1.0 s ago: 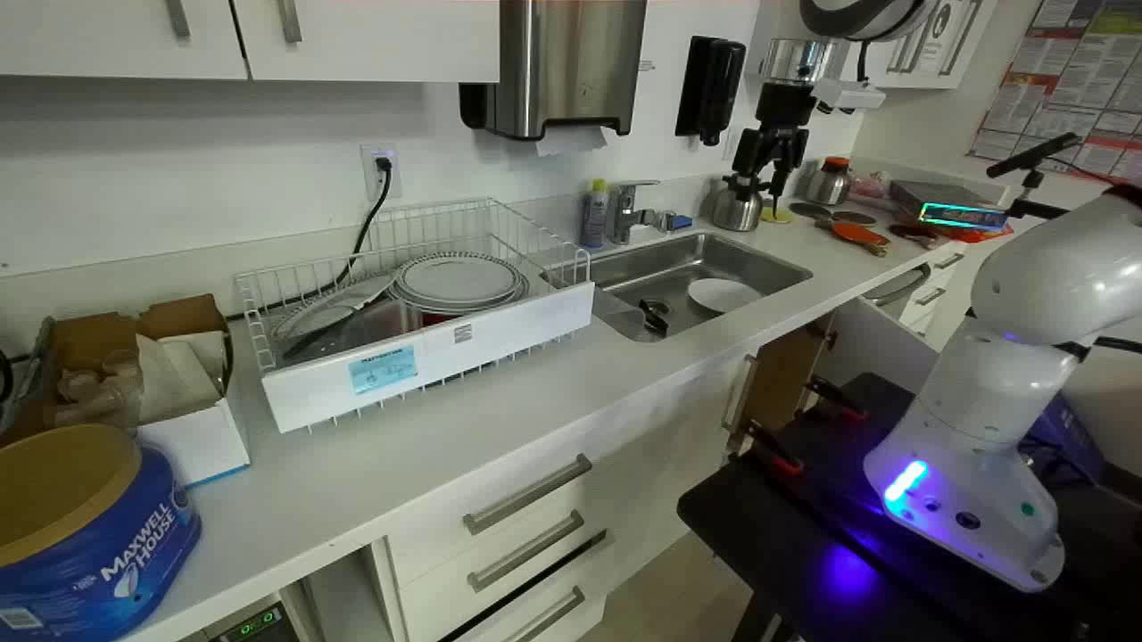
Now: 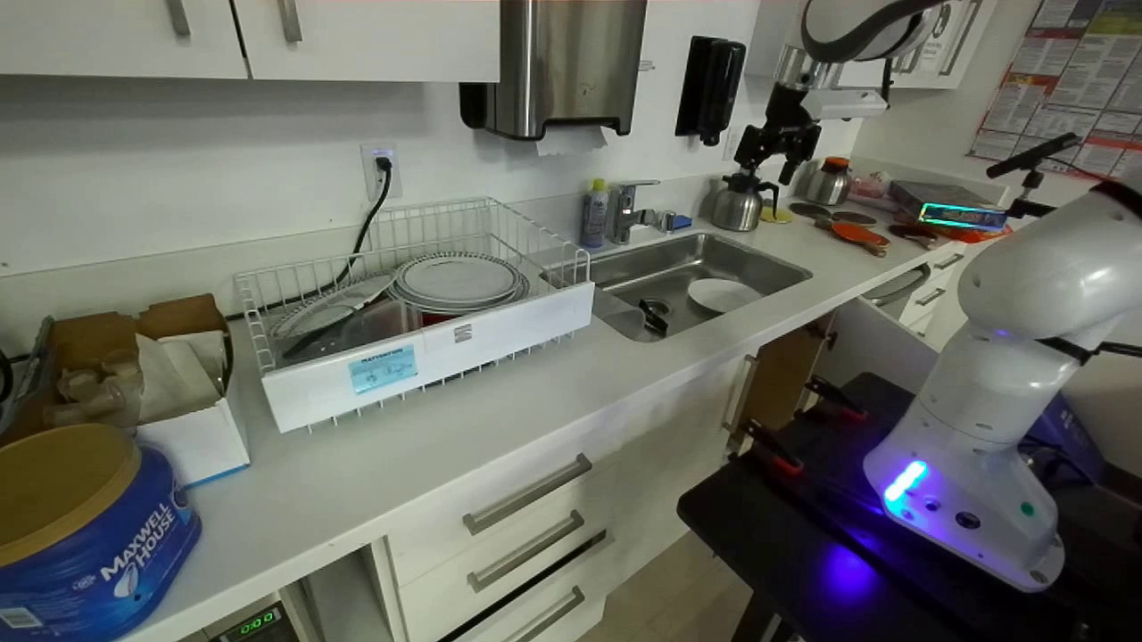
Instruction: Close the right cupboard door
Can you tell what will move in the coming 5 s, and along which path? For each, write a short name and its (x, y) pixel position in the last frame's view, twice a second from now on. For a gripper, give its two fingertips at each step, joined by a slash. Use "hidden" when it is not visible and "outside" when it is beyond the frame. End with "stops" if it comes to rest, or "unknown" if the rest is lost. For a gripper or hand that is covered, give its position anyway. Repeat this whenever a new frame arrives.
white cupboard door: (862, 382) (862, 382) (862, 382) (862, 382) (862, 382) (862, 382) (862, 382) (862, 382) (861, 382) (849, 389) (809, 395)
gripper: (781, 183)/(745, 187) (837, 220)/(795, 222) (915, 254)/(868, 255) (916, 259)/(868, 260) (942, 284)/(897, 272) (966, 307)/(929, 289) (970, 338)/(953, 329) (953, 352)/(953, 351) (931, 361)/(931, 361) (898, 363)/(898, 362) (841, 349)/(841, 349)

